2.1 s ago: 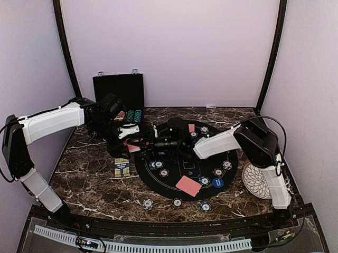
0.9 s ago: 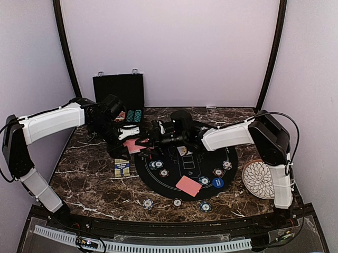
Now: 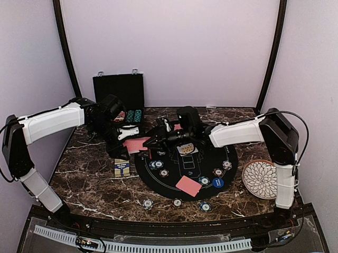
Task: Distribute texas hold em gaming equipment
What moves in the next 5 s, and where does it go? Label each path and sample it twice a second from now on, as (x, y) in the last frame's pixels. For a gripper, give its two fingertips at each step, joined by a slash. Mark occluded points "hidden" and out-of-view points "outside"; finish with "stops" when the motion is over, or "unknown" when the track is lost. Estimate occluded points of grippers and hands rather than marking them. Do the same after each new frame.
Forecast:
red-backed court card: (138, 144) (159, 135) (203, 141) (196, 149) (193, 153) hidden hidden hidden (191, 154) stops
pair of red-backed cards: (189, 186) (189, 186) (189, 186) (189, 186) (189, 186) (189, 186) (189, 187) (189, 190) (190, 192) stops
robot's right gripper: (144, 145)/(144, 146) (167, 134)/(167, 134) (205, 135)/(205, 135) (194, 148)/(194, 148) (180, 161)/(188, 154) (175, 154)/(185, 151) (178, 176)/(185, 175) (176, 182)/(182, 181) (176, 172)/(185, 171) (194, 144)/(202, 145) (195, 148)/(202, 150)

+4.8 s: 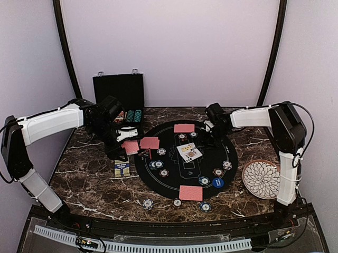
robot's right gripper: (196, 146)/(203, 148) (196, 152)/(202, 154) (195, 154)/(202, 156) (172, 142)/(182, 148) (145, 146)/(153, 155) (136, 144)/(143, 154) (130, 146)/(137, 155) (126, 143)/(131, 153) (133, 144)/(136, 152) (138, 141)/(141, 148) (140, 142)/(141, 145)

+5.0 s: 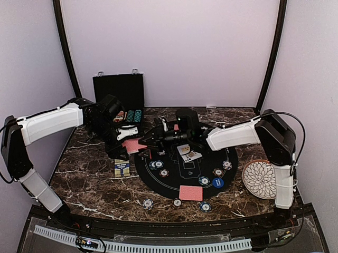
red-backed black nine card: (136, 145) (150, 139) (195, 151) (204, 160) (196, 165) (194, 165) stops
robot's right gripper: (140, 142)/(141, 145) (154, 140)/(154, 140) (198, 147)/(198, 147) (204, 155)/(204, 155) (189, 165)/(192, 163) (175, 170)/(189, 165) (195, 152)/(206, 156) (195, 160)/(204, 164) (195, 163)/(203, 166) (182, 145)/(191, 151) (153, 156)/(170, 165)

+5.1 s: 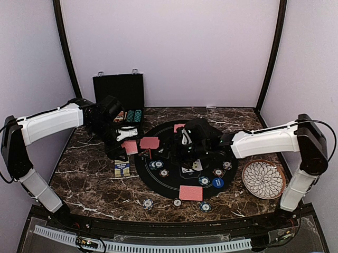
red-backed playing card: (129, 146) (129, 146) (130, 145) (130, 145) (130, 145) (130, 145) (132, 145) (134, 146) (134, 145) (135, 145) (146, 144)
robot's right gripper: (155, 153)/(171, 162) (152, 149)/(164, 160) (143, 150)/(152, 158) (140, 146)/(147, 155) (136, 145)/(143, 155) (130, 143)/(137, 152) (127, 143)/(133, 152) (135, 143)/(140, 151) (140, 141)/(142, 145) (139, 142)/(140, 143) (151, 145)/(151, 145)

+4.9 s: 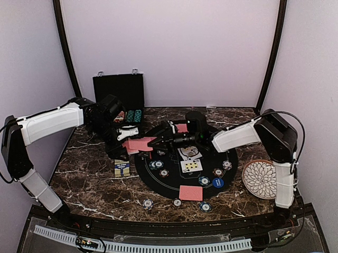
red-backed playing card: (142, 144) (183, 141) (201, 142) (203, 146) (203, 147) (203, 147) hidden hidden hidden hidden hidden
robot's right gripper: (149, 145)/(149, 145) (199, 133)/(199, 133) (209, 141)/(209, 141) (211, 141)/(215, 143) (203, 132)/(212, 136) (155, 140)/(163, 146) (140, 142)/(146, 151) (133, 142)/(139, 151) (130, 143)/(135, 151) (137, 144)/(141, 150) (140, 144)/(142, 148)

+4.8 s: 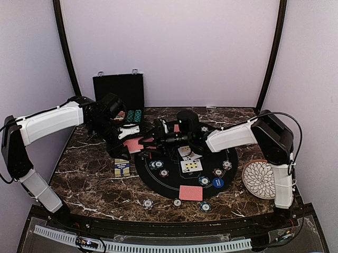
deck of red-backed cards: (132, 146) (132, 146) (132, 146) (131, 147) (130, 147) (130, 147) (126, 153) (110, 159) (104, 165) (106, 169) (107, 171)
red-backed playing card: (135, 144) (136, 144) (137, 144) (157, 141) (192, 146) (207, 158) stops
robot's left gripper: (127, 146)/(129, 159) (127, 146)/(129, 159) (127, 145)/(129, 158) (126, 146)/(128, 159) (126, 146)/(128, 159) (125, 146)/(127, 160) (122, 152)/(124, 165) (105, 157)/(108, 169) (97, 167)/(100, 178) (102, 167)/(105, 179) (102, 166)/(105, 181)
robot's right gripper: (140, 143)/(143, 148) (141, 144)/(142, 147) (143, 145)/(143, 145) (165, 141)/(165, 141) (205, 141)/(205, 141) (215, 157)/(215, 157) (217, 151)/(225, 154) (218, 139)/(227, 142) (217, 138)/(226, 142) stops

